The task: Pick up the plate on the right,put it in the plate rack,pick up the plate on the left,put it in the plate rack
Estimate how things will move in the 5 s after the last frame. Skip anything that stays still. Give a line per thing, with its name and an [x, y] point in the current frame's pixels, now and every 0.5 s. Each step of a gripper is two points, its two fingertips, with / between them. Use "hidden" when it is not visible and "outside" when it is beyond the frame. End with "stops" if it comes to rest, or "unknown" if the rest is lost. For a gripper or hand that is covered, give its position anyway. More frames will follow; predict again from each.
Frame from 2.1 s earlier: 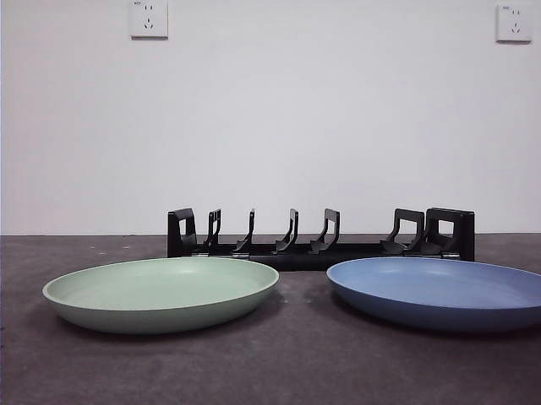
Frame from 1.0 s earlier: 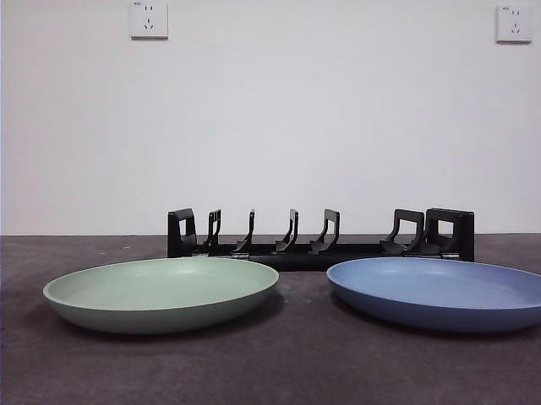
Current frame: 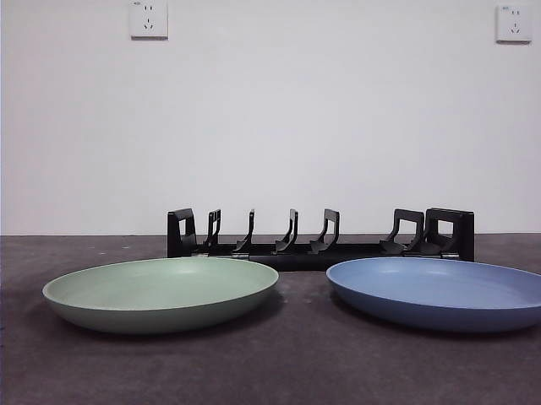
blue plate: [443, 294] [443, 294] [443, 294] [443, 294] [441, 294] [422, 236] [397, 100] [365, 63] [343, 66] [313, 71] [279, 32]
left gripper: outside outside outside outside outside outside [223, 35]/[247, 0] [268, 82]/[292, 14] [267, 79]/[281, 45] [266, 84]/[272, 70] outside
right gripper: outside [510, 54]/[539, 68] [487, 207]/[539, 214] [492, 271]/[539, 276] [516, 295]/[539, 297] [501, 225]/[514, 227] [479, 93]/[488, 100] [449, 60]/[457, 68] [439, 38]/[448, 63] [426, 7]/[436, 56] outside

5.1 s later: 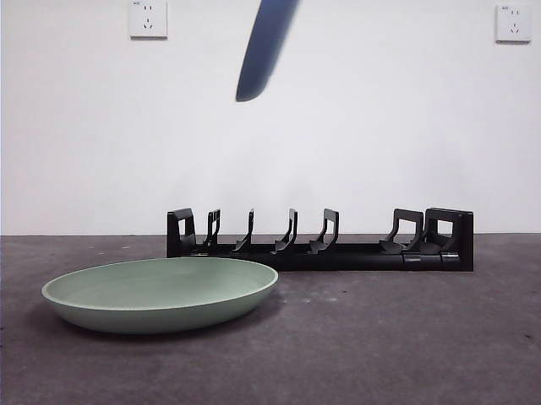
blue plate: [271, 21] [249, 117] [251, 155] [242, 191] stops
green plate: [161, 294] [161, 294] [161, 294] [161, 294] [161, 294] [161, 294] [161, 294] [161, 294] [161, 294] [159, 295] [148, 299]
left gripper: outside [265, 84]/[265, 78] [268, 126]/[268, 122] [258, 167]/[257, 163] [256, 173]/[251, 165] [178, 10]/[173, 0] outside outside outside outside outside
right gripper: outside outside outside outside outside outside [298, 37]/[356, 92] [247, 184]/[311, 212] [230, 253]/[296, 271] [236, 274]/[279, 284] [245, 282]/[263, 284]

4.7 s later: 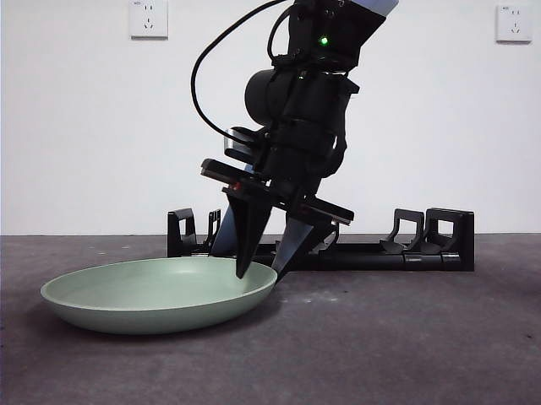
green plate: [159, 295] [143, 300] [175, 218] [282, 84] [329, 19] [332, 21] [340, 27] [355, 15] [352, 43] [332, 108] [320, 166]
left gripper: outside outside outside [142, 7]/[169, 0] [218, 66]/[245, 6] [244, 53]/[250, 34] [260, 40]/[264, 29] outside [364, 32]/[360, 28] [354, 81]/[349, 76] [344, 144]/[339, 139]
right gripper: [240, 278]/[272, 285] [248, 284]/[258, 284] [280, 201]/[287, 201] [378, 69]/[387, 73] outside outside outside outside outside outside outside

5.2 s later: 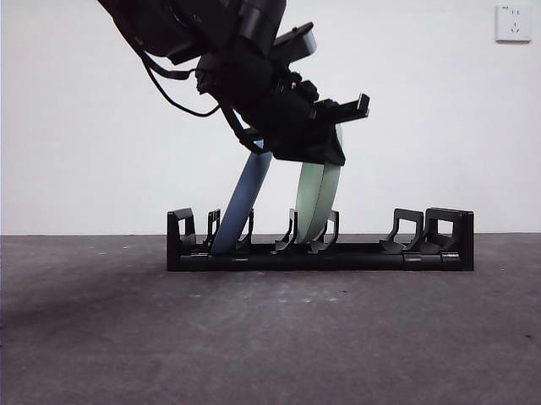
green plate: [319, 185] [317, 197] [328, 195] stops
left gripper: [343, 163]/[338, 158] [339, 178]/[335, 172] [349, 177]/[340, 164] [278, 48]/[271, 42] outside outside outside outside outside outside outside

